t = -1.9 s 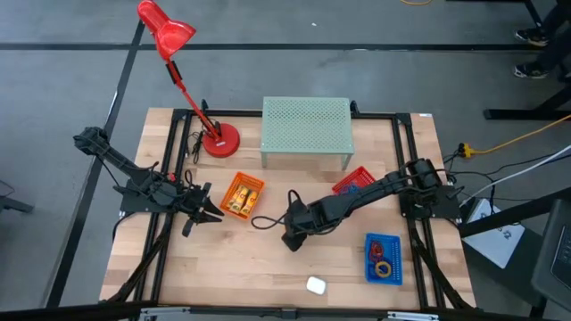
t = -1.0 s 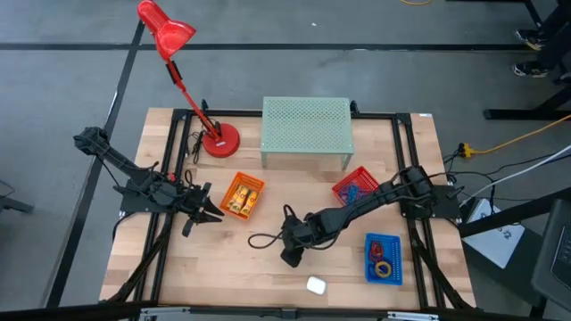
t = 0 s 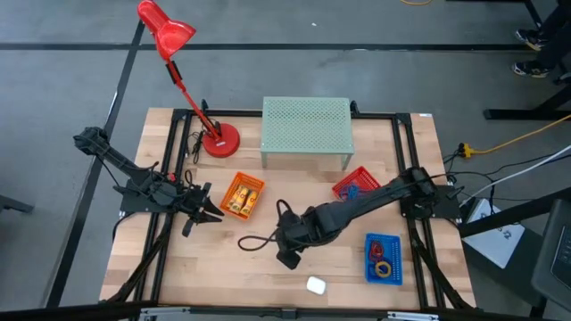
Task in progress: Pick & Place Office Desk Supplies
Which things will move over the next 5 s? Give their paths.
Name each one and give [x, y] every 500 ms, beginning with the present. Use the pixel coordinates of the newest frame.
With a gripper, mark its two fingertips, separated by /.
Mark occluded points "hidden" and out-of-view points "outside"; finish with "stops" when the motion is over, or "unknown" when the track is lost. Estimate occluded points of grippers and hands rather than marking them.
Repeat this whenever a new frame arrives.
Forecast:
robot's left gripper: [224, 217]/[222, 221] [224, 217]/[222, 221] [224, 217]/[222, 221] [224, 217]/[222, 221] [224, 217]/[222, 221] [224, 217]/[222, 221] [224, 217]/[222, 221] [225, 214]/[224, 219] [214, 166]/[213, 169] [220, 165]/[220, 168] [208, 154]/[217, 159]
robot's right gripper: [292, 242]/[292, 242] [333, 231]/[334, 231] [372, 257]/[373, 257] [381, 265]/[381, 265] [371, 275]/[371, 275] [373, 274]/[383, 269] [356, 253]/[367, 249] [337, 207]/[346, 202] [332, 187]/[341, 183] [329, 182]/[339, 175] [325, 177]/[336, 169]

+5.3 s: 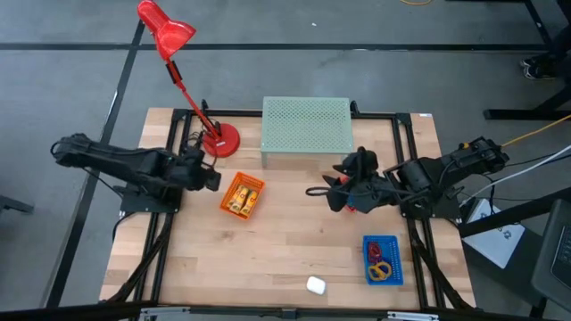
orange basket with yellow items: [242, 195] [242, 195] [242, 195] [242, 195] [241, 196] [243, 192] [246, 183] [251, 149] [256, 128] [265, 115] [274, 117]
robot's left gripper: [209, 170]/[220, 173] [218, 180]/[229, 185] [220, 181]/[231, 187] [222, 188]/[232, 194] [228, 193]/[233, 195] [234, 194]/[234, 194] [238, 187]/[238, 187] [244, 152]/[244, 152] [247, 135]/[248, 135] [255, 120]/[255, 120] [265, 121]/[265, 121]
robot's right gripper: [324, 176]/[333, 167] [320, 174]/[329, 164] [317, 171]/[327, 161] [317, 171]/[327, 161] [317, 171]/[327, 161] [317, 171]/[327, 161] [317, 170]/[326, 160] [316, 170]/[325, 160] [312, 172]/[321, 162] [306, 173]/[314, 161] [306, 173]/[314, 162]

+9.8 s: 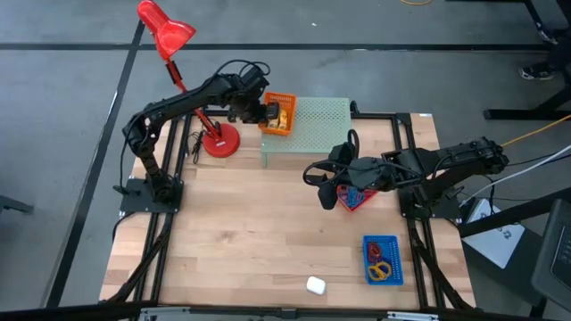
robot's left gripper: [262, 122]/[268, 121] [263, 125]/[269, 124] [261, 125]/[267, 125] [259, 121]/[270, 122] [259, 99]/[270, 100] [285, 65]/[292, 76] [238, 94]/[244, 109] [205, 131]/[205, 141] [201, 142]/[201, 152] [184, 132]/[183, 140] [171, 135]/[167, 142]
robot's right gripper: [305, 176]/[312, 165] [305, 176]/[312, 165] [305, 176]/[312, 165] [305, 176]/[313, 165] [305, 175]/[312, 164] [305, 170]/[312, 159] [303, 163]/[312, 157] [349, 176]/[362, 178] [357, 200]/[369, 205] stops

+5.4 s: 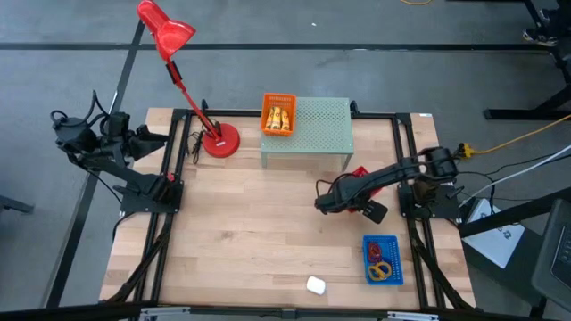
red basket with blue clips: [357, 189] [344, 182] [332, 174] [323, 161] [328, 121] [318, 104] [317, 100] [319, 106] [314, 108] stops
robot's right gripper: [359, 202]/[370, 208] [359, 202]/[359, 203] [350, 200]/[350, 200] [335, 172]/[335, 172] [342, 132]/[342, 132] [331, 114]/[331, 114] [329, 108]/[329, 108] [330, 115]/[330, 115] [325, 117]/[325, 117] [323, 119]/[323, 119] [322, 125]/[322, 125]

